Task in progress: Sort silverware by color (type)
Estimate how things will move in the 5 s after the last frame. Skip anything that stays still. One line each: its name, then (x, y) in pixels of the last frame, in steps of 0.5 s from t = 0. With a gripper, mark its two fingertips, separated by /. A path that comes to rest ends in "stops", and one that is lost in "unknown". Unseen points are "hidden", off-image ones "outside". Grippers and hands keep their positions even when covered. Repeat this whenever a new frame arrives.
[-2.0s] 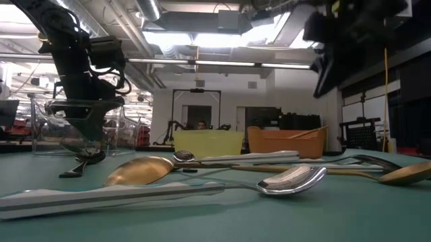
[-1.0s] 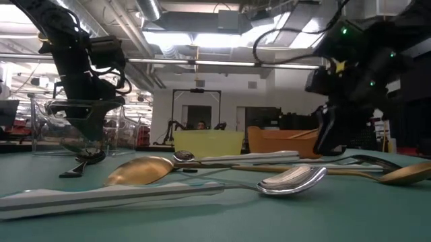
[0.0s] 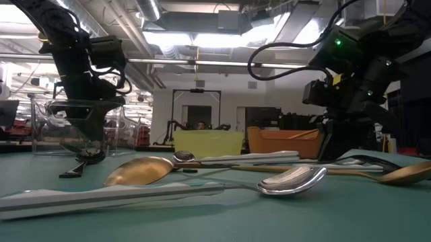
white-handled spoon: (325, 161) (323, 161) (275, 108) (236, 87) (214, 93) (206, 118) (206, 127) (206, 133) hidden hidden hidden
robot's right gripper: (323, 173)/(322, 173) (317, 164)/(317, 164) (263, 105)/(263, 105) (222, 69)/(222, 69) (206, 91)/(206, 91) (207, 120)/(207, 120) (208, 132)/(208, 132) (211, 135)/(211, 135) stops

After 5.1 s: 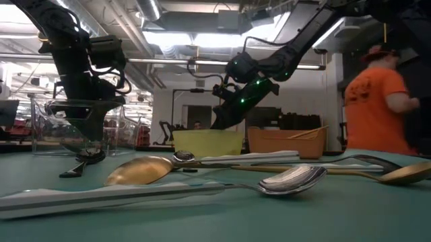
dark metal spoon: (84, 163) (84, 163) (84, 163) (84, 163) (84, 163) (84, 163) (84, 163) (83, 163) (92, 158) (127, 124) (180, 58)
robot's left gripper: (95, 140)/(100, 140) (126, 111)/(131, 110) (167, 44)/(167, 39) outside (130, 33)/(118, 26) (101, 133)/(87, 133) (94, 164)/(80, 165) (89, 167)/(82, 168) (87, 167)/(86, 167) (125, 138)/(125, 138) (202, 56)/(202, 56)
robot's right gripper: (210, 132)/(212, 131) (224, 94)/(226, 94) (247, 63)/(247, 65) (262, 55)/(259, 58) (269, 42)/(264, 45) (271, 40)/(265, 43) (271, 40)/(265, 43) (271, 44)/(266, 47) (300, 54)/(294, 57) (319, 48)/(313, 50) (335, 82)/(330, 83)

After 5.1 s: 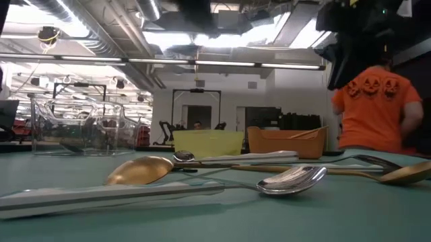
dark metal spoon: (191, 44) hidden (183, 13) (141, 55) (127, 97) (118, 113) (108, 117) (98, 121) (90, 130) (92, 135) (92, 135)
clear plastic bin: (86, 128) (86, 128) (86, 128) (86, 128) (86, 128) (86, 128) (86, 128) (86, 128) (81, 128) (77, 128) (77, 128)
robot's left gripper: (214, 39)/(214, 39) outside (172, 3)/(172, 3) (139, 54)/(140, 54) (127, 104)/(127, 104) (124, 109)/(124, 109) (121, 93)/(121, 93) (103, 110)/(103, 110) (96, 126)/(96, 126) (97, 131)/(97, 131) (97, 131)/(97, 131)
robot's right gripper: (336, 89)/(331, 90) (327, 101)/(322, 102) (326, 101)/(322, 102) (323, 99)/(319, 100) (323, 99)/(319, 100) (323, 99)/(319, 100) (320, 97)/(317, 98) (320, 97)/(316, 98) (319, 96)/(315, 97) (315, 93)/(311, 94) (315, 93)/(311, 94)

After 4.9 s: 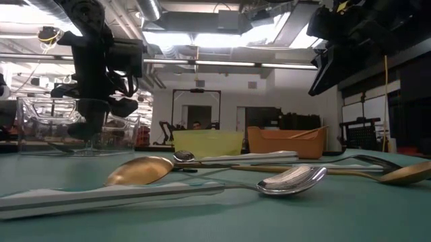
dark metal spoon: (92, 135) (94, 138) (105, 147) (102, 148) stops
robot's left gripper: (97, 131)/(97, 131) (96, 131)/(98, 132) (94, 131)/(101, 133) (95, 131)/(102, 133) (114, 118)/(121, 120) (141, 95)/(148, 96) (158, 83)/(164, 82) (163, 72)/(169, 70) stops
robot's right gripper: (315, 93)/(311, 94) (315, 93)/(311, 94) (315, 93)/(311, 94) (315, 93)/(311, 94) (317, 92)/(313, 94) (317, 84)/(313, 88) (324, 69)/(318, 74) (348, 134)/(340, 134) (356, 161)/(347, 160) (353, 159)/(344, 158) (357, 159)/(348, 159)

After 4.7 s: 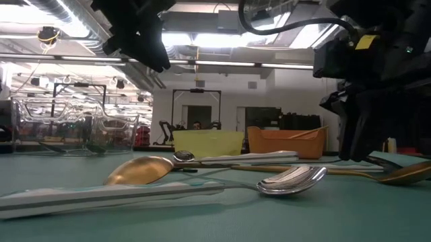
white-handled fork: (357, 168) (357, 168) (357, 168) (357, 168) (348, 161) (304, 128) (259, 96) (222, 89) (208, 104) (207, 116) (209, 122)
robot's right gripper: (353, 159)/(344, 158) (357, 159)/(348, 159) (361, 177)/(351, 175) (362, 183)/(353, 181) (357, 181)/(355, 181) (334, 142)/(333, 142) (247, 95)/(247, 95) (216, 81)/(216, 81) (204, 101)/(204, 102) (206, 123)/(206, 123) (210, 130)/(210, 130)

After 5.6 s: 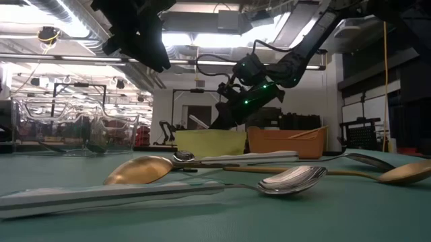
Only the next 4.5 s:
robot's left gripper: (163, 71)/(168, 68) (163, 71)/(168, 68) (163, 71)/(169, 68) (169, 68)/(174, 65) (205, 37)/(206, 31) (233, 3)/outside (249, 57)/(245, 51) (205, 123)/(199, 124) (194, 152)/(185, 154) (185, 163)/(177, 165)
robot's right gripper: (210, 130)/(210, 130) (210, 131)/(210, 130) (208, 131)/(211, 130) (208, 106)/(212, 107) (231, 63)/(233, 65) (260, 16)/(258, 22) (315, 6)/(306, 16) (317, 11)/(308, 20) (315, 30)/(306, 38) (318, 39)/(309, 46)

